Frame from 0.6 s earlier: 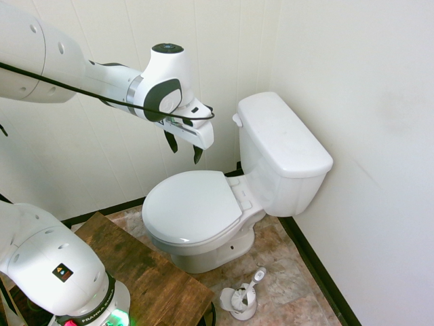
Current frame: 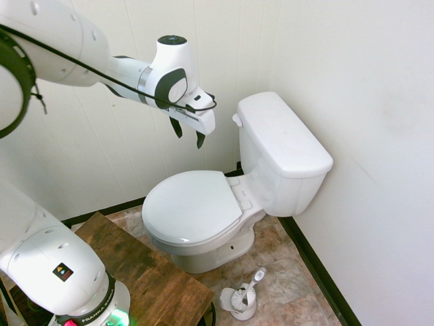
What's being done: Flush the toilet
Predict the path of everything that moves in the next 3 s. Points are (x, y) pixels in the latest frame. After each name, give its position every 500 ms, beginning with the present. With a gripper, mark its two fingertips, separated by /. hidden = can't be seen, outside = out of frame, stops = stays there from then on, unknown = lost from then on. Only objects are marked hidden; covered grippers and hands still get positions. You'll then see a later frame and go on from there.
robot gripper: (180, 138)/(199, 149) (195, 128)/(210, 137) (211, 118)/(221, 125) (225, 111)/(231, 116) (235, 113)/(237, 114) (235, 114)/(237, 115) (236, 119)/(238, 120)

